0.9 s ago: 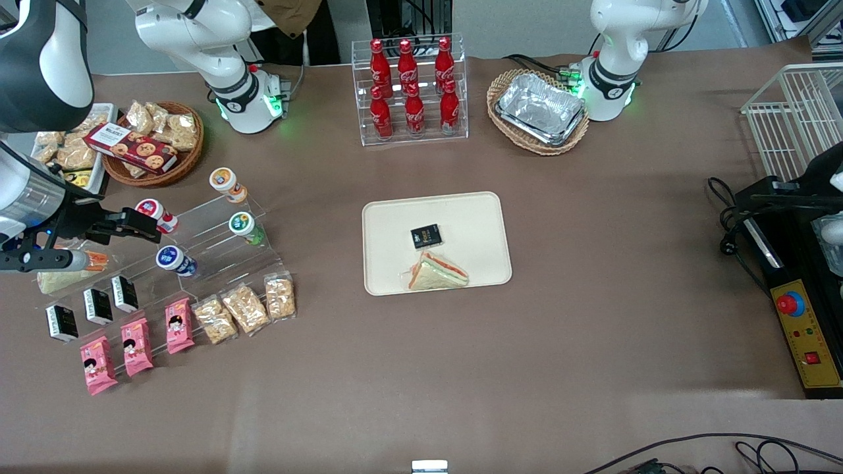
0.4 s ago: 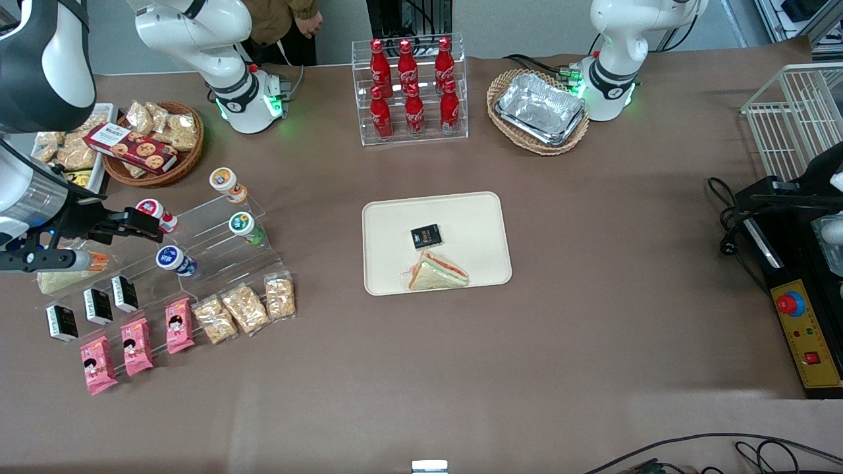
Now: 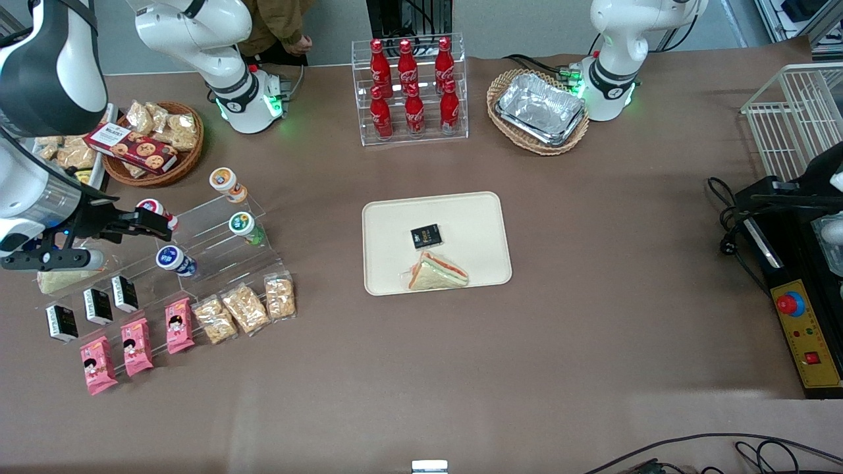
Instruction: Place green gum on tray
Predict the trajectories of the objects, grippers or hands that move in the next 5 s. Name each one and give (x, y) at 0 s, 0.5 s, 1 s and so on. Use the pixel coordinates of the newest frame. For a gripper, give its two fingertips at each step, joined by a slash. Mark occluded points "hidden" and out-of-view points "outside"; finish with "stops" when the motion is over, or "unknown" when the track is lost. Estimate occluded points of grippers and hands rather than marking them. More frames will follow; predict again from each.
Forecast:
gripper: (124, 238)/(169, 237) (150, 226)/(192, 223) (180, 225)/(220, 222) (209, 225)/(246, 222) (214, 227)/(251, 223) (220, 228)/(257, 223) (221, 232)/(258, 227) (224, 237)/(260, 232) (226, 236)/(261, 231) (234, 236)/(258, 233) (229, 236)/(253, 233)

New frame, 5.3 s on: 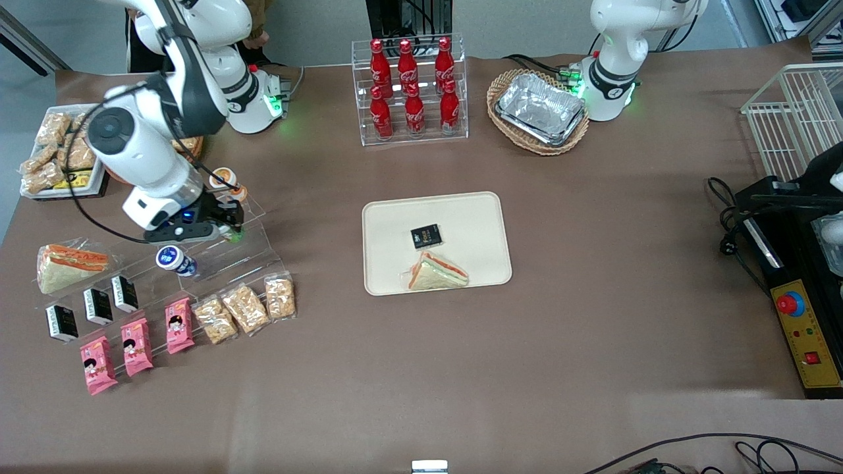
green gum bottle with white lid: (229, 228) (238, 213) (247, 197) (298, 194) (366, 200) (389, 211) (394, 214) stops
gripper: (213, 232)/(238, 229) (185, 209)/(214, 205) (194, 198)/(224, 195) (297, 177)/(326, 181) (356, 199)/(380, 206) (380, 206)/(401, 213) (386, 213)/(406, 220) (381, 213)/(410, 223) (381, 213)/(410, 223) (369, 209)/(401, 220) (344, 172)/(386, 181)

